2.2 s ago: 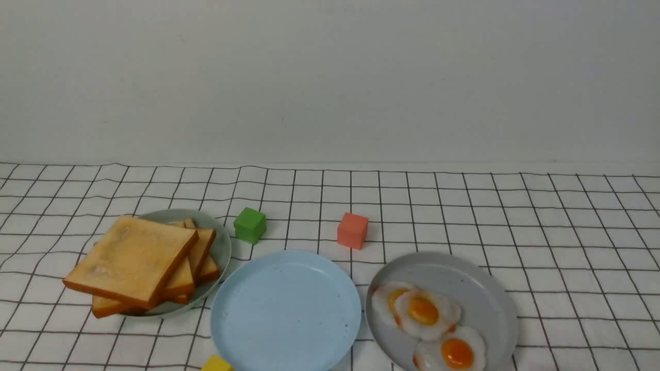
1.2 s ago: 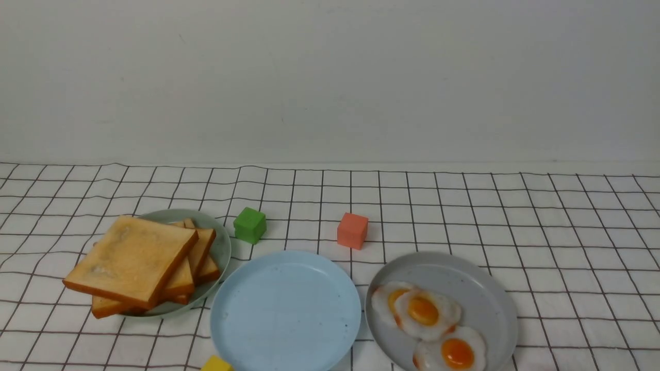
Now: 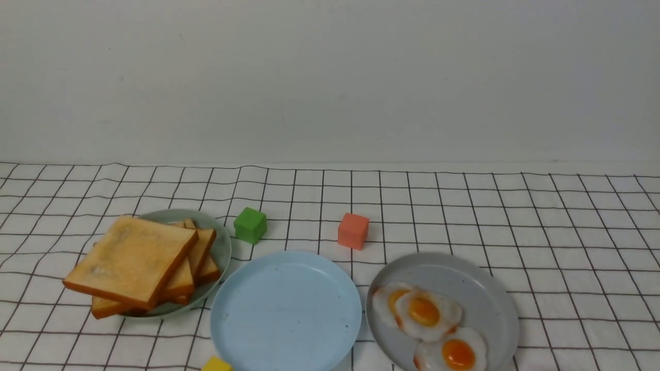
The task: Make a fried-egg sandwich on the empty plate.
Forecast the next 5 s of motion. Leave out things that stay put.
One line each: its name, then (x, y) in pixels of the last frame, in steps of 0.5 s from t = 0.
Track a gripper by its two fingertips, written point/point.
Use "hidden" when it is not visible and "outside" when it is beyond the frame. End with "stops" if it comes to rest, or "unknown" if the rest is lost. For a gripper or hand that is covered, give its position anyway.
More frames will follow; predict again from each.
slice of toast: (132, 260) (132, 260) (132, 260) (132, 260) (132, 260) (132, 260) (133, 258) (133, 257) (187, 261) (255, 267) (278, 284)
robot's left gripper: outside outside (101, 209)/(124, 197) (56, 232)/(73, 217) (48, 251)/(79, 232) (66, 274)/(95, 257) (77, 281)/(99, 267) (84, 277)/(93, 272) (67, 241)/(75, 236) (173, 244)/(180, 239) (251, 284)/(260, 281)
robot's right gripper: outside outside (610, 183)/(635, 184) (524, 245)/(548, 238) (524, 249)/(548, 242) (524, 249)/(547, 242) (523, 246)/(547, 239) (523, 244)/(547, 238) (523, 246)/(547, 240) (525, 249)/(549, 242) (531, 249)/(555, 241)

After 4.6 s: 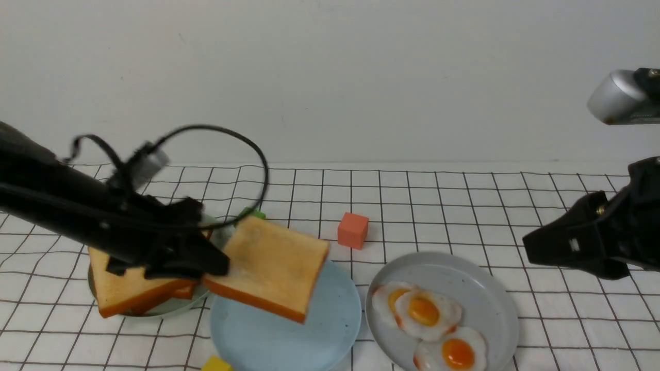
slice of toast: (268, 268) (280, 288) (283, 304) (282, 314) stops
fried egg: (427, 313) (427, 313) (427, 313) (427, 313) (427, 313) (427, 313) (427, 313) (427, 313) (427, 313) (427, 321) (418, 289)
robot's left gripper: (207, 266)/(215, 261) (249, 289)/(257, 285) (223, 299)/(261, 289) (252, 301)/(273, 320) outside outside outside outside outside outside outside
robot's right gripper: (526, 249)/(550, 242) (532, 249)/(556, 241) (527, 271)/(553, 258) (477, 287)/(506, 292) (437, 282)/(442, 262) (433, 263)/(434, 245) (424, 284)/(421, 265) (426, 295)/(422, 279) (420, 298)/(418, 284) (421, 301)/(421, 299) (415, 267)/(415, 265)

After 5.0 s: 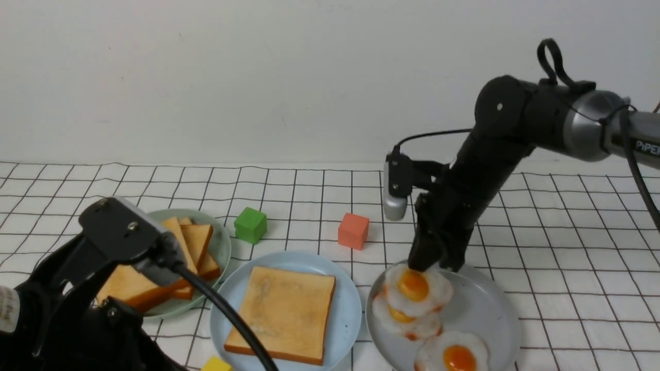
fried egg: (418, 289) (290, 279) (285, 308) (285, 308) (285, 308) (285, 308) (285, 308) (285, 308) hidden hidden hidden
slice of toast: (143, 266) (143, 266) (143, 266) (143, 266) (143, 266) (145, 265) (181, 258) (233, 254) (266, 283) (279, 296) (279, 297)
robot's left gripper: outside outside (182, 365)/(186, 368) (161, 249)/(161, 249) (66, 268)/(89, 250) (95, 272)/(116, 253) (96, 256)/(105, 249) (209, 238)/(217, 237) (242, 276)/(250, 274) (235, 264)/(265, 255) (168, 215)/(193, 212)
robot's right gripper: (415, 267)/(415, 265) (298, 253)/(298, 252) (299, 274)/(304, 255) (387, 115)/(412, 91) (435, 257)/(455, 223) (451, 278)/(468, 238) (453, 282)/(470, 241) (460, 299)/(474, 256) (460, 302)/(475, 262) (498, 280)/(504, 268) (597, 267)/(597, 266)

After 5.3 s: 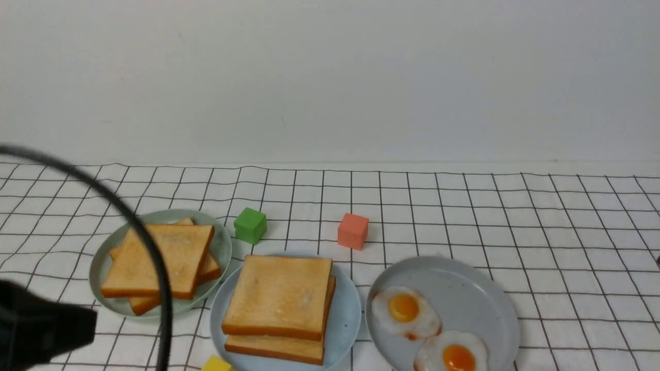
robot's left gripper: (87, 321)/(87, 321) outside outside outside outside outside stops

